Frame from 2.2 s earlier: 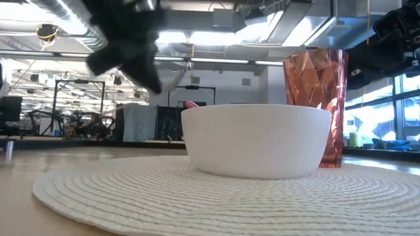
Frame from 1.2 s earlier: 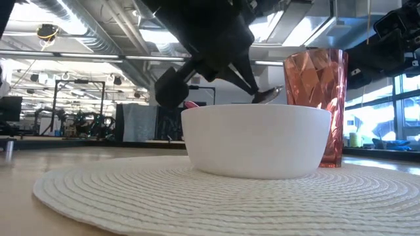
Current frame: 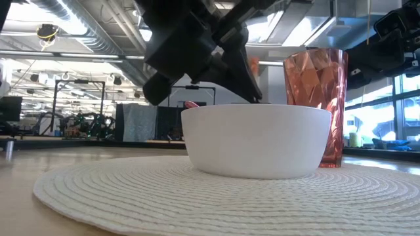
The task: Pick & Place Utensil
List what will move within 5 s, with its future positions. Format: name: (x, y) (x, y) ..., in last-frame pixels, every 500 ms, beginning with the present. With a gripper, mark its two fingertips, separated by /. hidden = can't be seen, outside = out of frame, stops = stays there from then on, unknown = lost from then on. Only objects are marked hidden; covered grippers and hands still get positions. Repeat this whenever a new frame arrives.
spoon with orange handle: (255, 83) (254, 85) (251, 91) (254, 95) (264, 98) hidden hidden hidden hidden hidden hidden
robot's left gripper: (255, 98)/(255, 98) (255, 101)/(255, 101) (254, 105)/(251, 107) (250, 107)/(247, 109) (267, 94)/(264, 97) (263, 100)/(254, 106) (222, 43)/(213, 51) (78, 33)/(76, 32) outside outside outside

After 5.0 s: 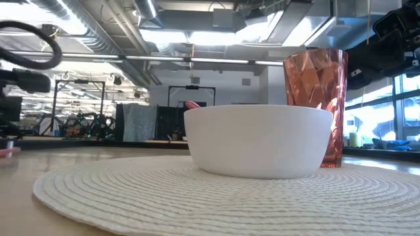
pink straw: (7, 151) (7, 152) hidden (8, 122) (79, 97) (196, 56) (314, 14) (317, 30) (319, 46) (334, 71) (334, 71)
robot's left gripper: outside outside outside outside (95, 22)/(95, 22) outside outside (316, 27)/(316, 27) (312, 42)/(314, 38) outside outside
robot's right gripper: (342, 54)/(341, 55) (342, 54)/(341, 55) (342, 54)/(341, 55) (342, 54)/(341, 55) (342, 54)/(341, 55) (342, 54)/(341, 55) (342, 54)/(341, 55) (342, 54)/(341, 55) (342, 54)/(341, 55) (342, 54)/(341, 55) (339, 43)/(339, 43)

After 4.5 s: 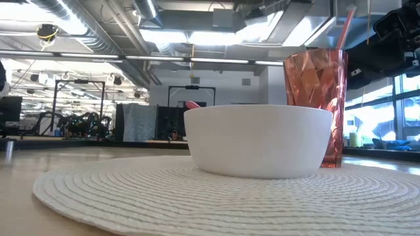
robot's left gripper: outside outside (127, 31)/(127, 31) (121, 36)/(121, 36) outside (97, 20)/(97, 20) (99, 41)/(99, 41) (104, 47)/(104, 47) stops
robot's right gripper: (342, 54)/(341, 55) (339, 43)/(339, 43) (331, 58)/(331, 58) (332, 56)/(332, 56) (333, 56)/(332, 56) (334, 49)/(334, 50) (333, 57)/(333, 58) stops

